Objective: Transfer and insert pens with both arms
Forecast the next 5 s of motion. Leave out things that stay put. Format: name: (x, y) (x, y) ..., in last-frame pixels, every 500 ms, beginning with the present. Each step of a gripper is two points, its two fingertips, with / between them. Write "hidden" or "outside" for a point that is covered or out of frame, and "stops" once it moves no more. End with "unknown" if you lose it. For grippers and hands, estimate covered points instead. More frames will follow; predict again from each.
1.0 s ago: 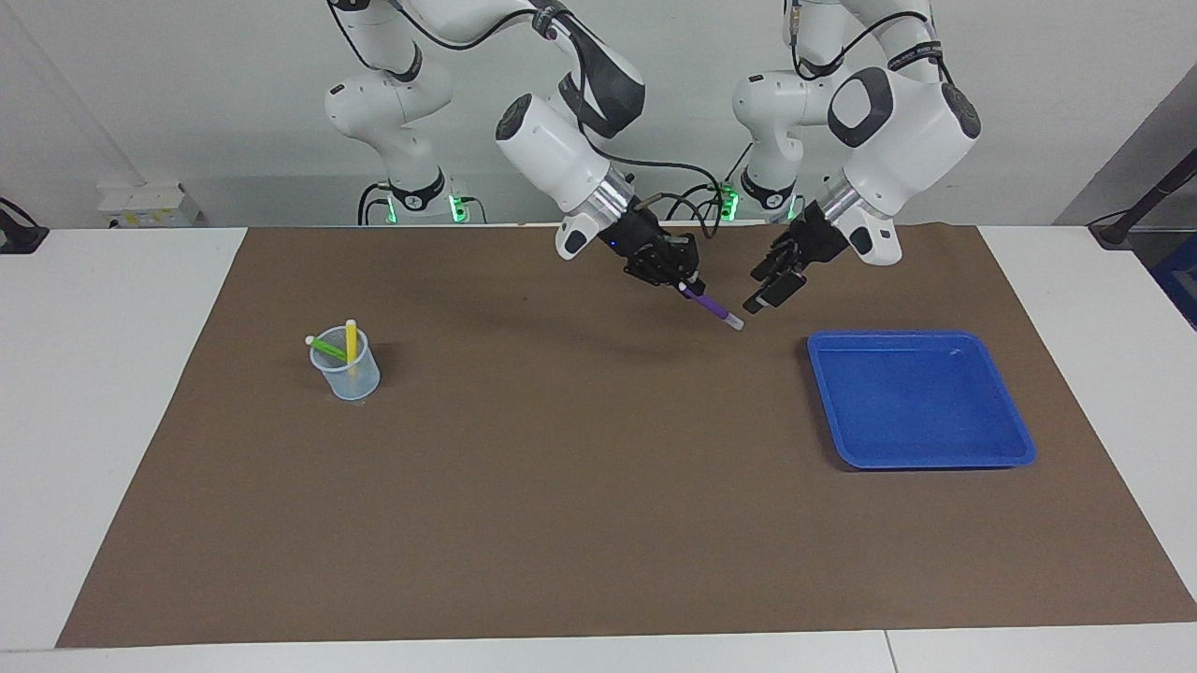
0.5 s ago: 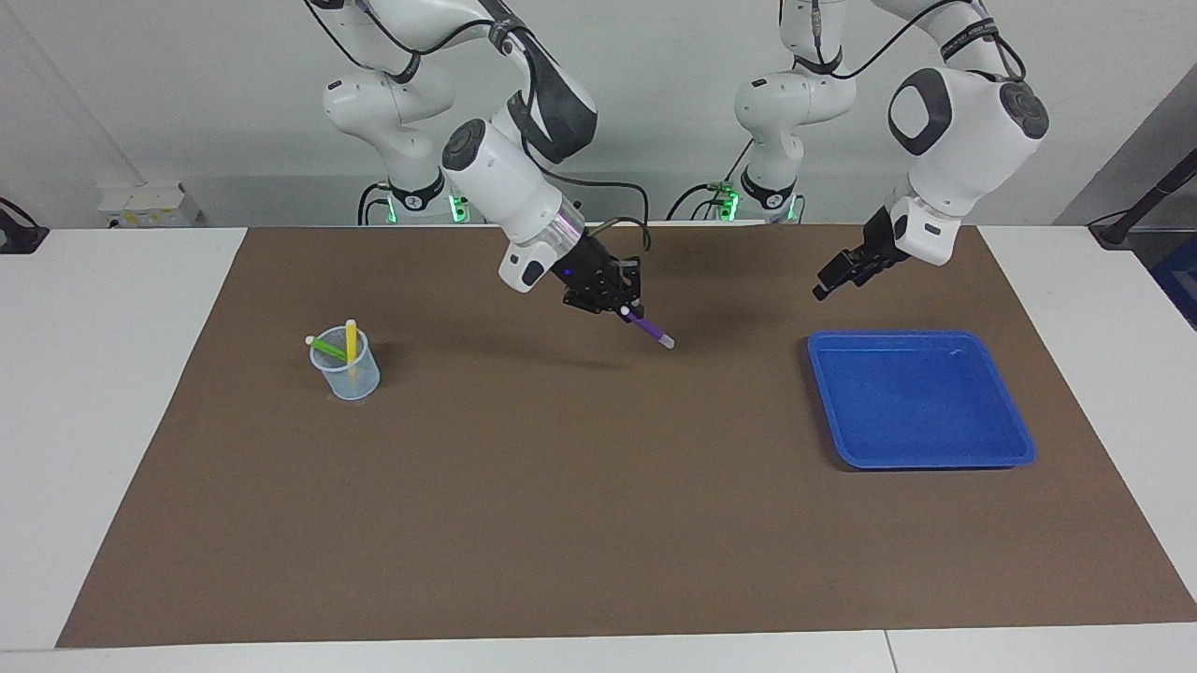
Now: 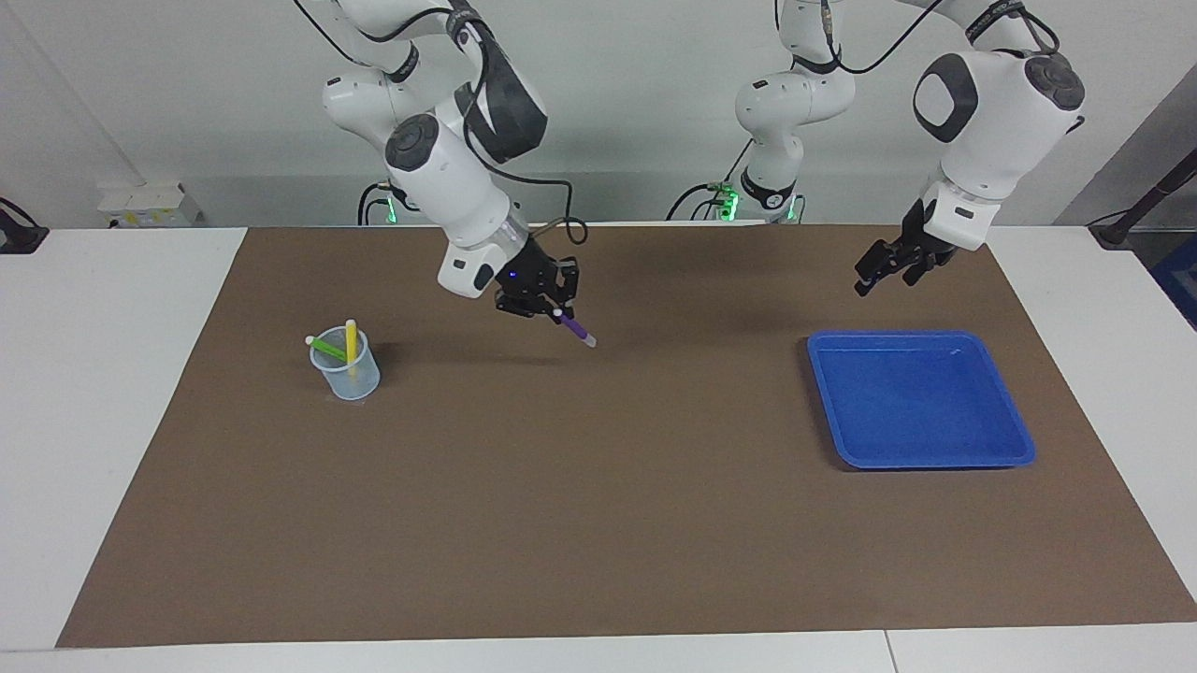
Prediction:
purple pen: (576, 329) (436, 311) (359, 312) (341, 329) (348, 348) (350, 358) stops
robot's left gripper: (870, 290)/(915, 280) (888, 288)/(933, 277) (896, 292)/(943, 281) (921, 265)/(972, 255) (906, 262)/(964, 254) (907, 260)/(969, 254) (910, 259)/(972, 253) stops
robot's right gripper: (534, 317)/(543, 312) (399, 298)/(409, 292) (321, 309)/(330, 302) (330, 327)/(339, 321) (333, 331)/(349, 320) (310, 326)/(361, 296) (324, 300)/(385, 281) (325, 298)/(388, 283) (320, 299)/(385, 283) (315, 290)/(380, 279) (297, 290)/(362, 282)

